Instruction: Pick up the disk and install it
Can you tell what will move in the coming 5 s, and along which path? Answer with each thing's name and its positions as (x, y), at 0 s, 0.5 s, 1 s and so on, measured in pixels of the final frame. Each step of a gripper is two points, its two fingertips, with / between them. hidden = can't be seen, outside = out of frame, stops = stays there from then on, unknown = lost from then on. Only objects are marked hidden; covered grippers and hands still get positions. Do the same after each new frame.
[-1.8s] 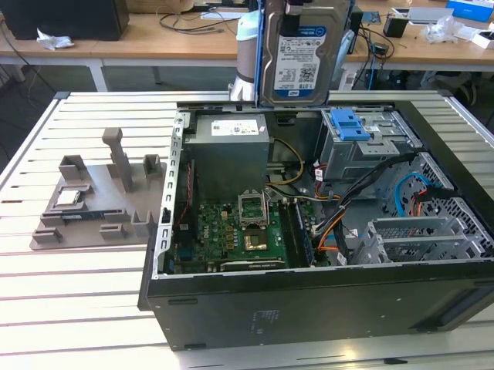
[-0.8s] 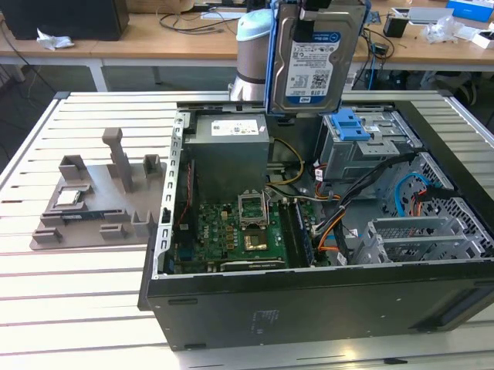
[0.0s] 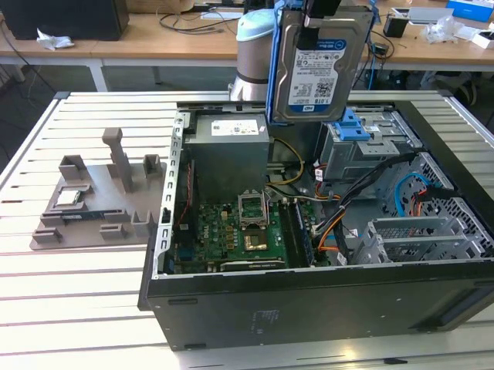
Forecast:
hard drive in blue caddy: (318, 64) (321, 68) (323, 71) (326, 75) (330, 78) (333, 81) (336, 85) (339, 90) (341, 94) (344, 98) (346, 102)
black robot gripper: (306, 49)/(305, 42) (308, 52)/(307, 46) (311, 56)/(309, 50) (313, 60)/(312, 53) (316, 63)/(315, 56) (319, 66)/(317, 59) (321, 70)/(320, 63) (324, 74)/(322, 67) (326, 79)/(324, 72) (328, 84)/(326, 76) (331, 88)/(328, 81)

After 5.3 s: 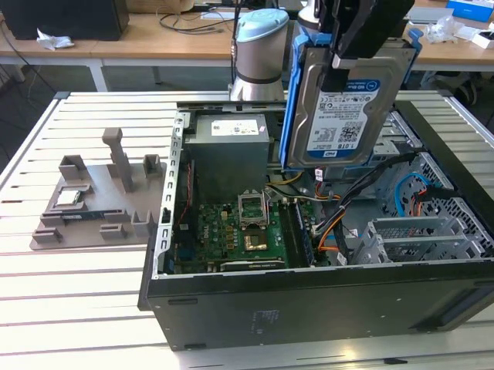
hard drive in blue caddy: (347, 104) (351, 109) (354, 113) (362, 128) (375, 151) (381, 156) (397, 154) (414, 156) (432, 163) (449, 168) (466, 171)
black robot gripper: (332, 91)/(330, 83) (335, 96)/(332, 88) (337, 101)/(335, 92) (346, 117)/(343, 108) (358, 142)/(355, 132) (363, 149)/(360, 138) (381, 147)/(377, 137) (401, 149)/(396, 139) (422, 157)/(417, 147) (443, 162)/(437, 152) (464, 164)/(457, 154)

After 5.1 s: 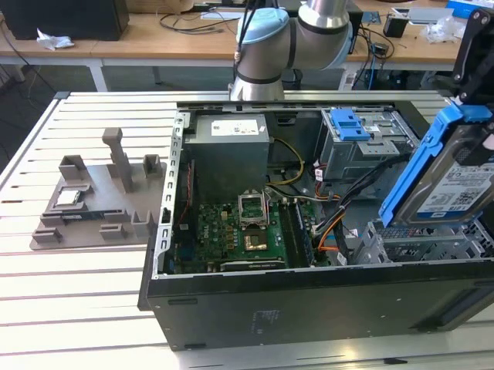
hard drive in blue caddy: (469, 171) (475, 172) (478, 172) (478, 172) (476, 175) (473, 179) (471, 182) (465, 185) (460, 187) (455, 190) (452, 193)
black robot gripper: (468, 164)/(461, 154) (476, 165)/(469, 155) (479, 165)/(472, 155) (479, 165)/(472, 155) (476, 169)/(469, 159) (473, 173)/(466, 163) (470, 176)/(463, 166) (464, 178)/(457, 169) (458, 181)/(451, 171) (452, 183)/(445, 173) (448, 187)/(442, 177)

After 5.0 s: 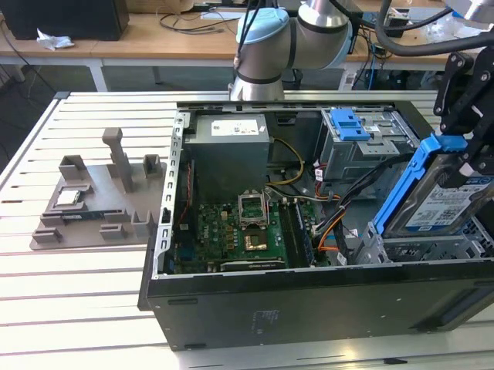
hard drive in blue caddy: (452, 193) (447, 199) (443, 204) (441, 207) (429, 222) (418, 236) (407, 251) stops
black robot gripper: (448, 187)/(442, 177) (444, 194)/(438, 184) (440, 199)/(435, 189) (438, 202)/(432, 193) (435, 201)/(429, 191) (433, 201)/(426, 188) (431, 201)/(423, 186) (428, 199)/(424, 192) (428, 199)/(424, 192) (437, 197)/(432, 190) (450, 193)/(445, 187)

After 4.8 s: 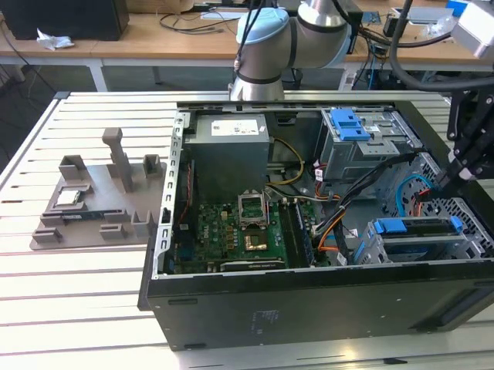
black robot gripper: (445, 195)/(441, 188) (454, 193)/(449, 187) (458, 194)/(454, 188) (459, 194)/(455, 188) (463, 196)/(452, 182) (464, 198)/(449, 179) (459, 200)/(445, 180) (456, 202)/(442, 182) (453, 203)/(439, 183) (450, 204)/(437, 185) (447, 200)/(440, 189)

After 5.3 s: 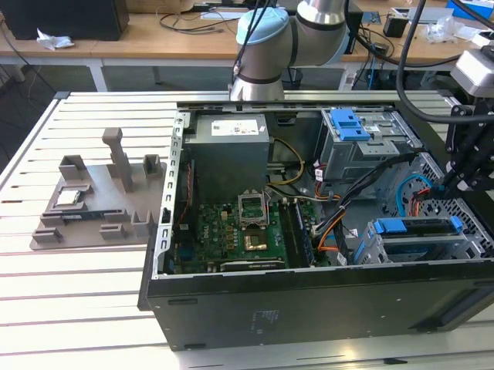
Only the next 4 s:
power cable with black connector: (429, 197) (430, 203) (429, 207) (428, 209) (426, 212) stops
black robot gripper: (445, 198)/(442, 192) (447, 206)/(442, 200) (446, 213)/(442, 207) (443, 217)/(439, 211) (440, 221)/(435, 215) stops

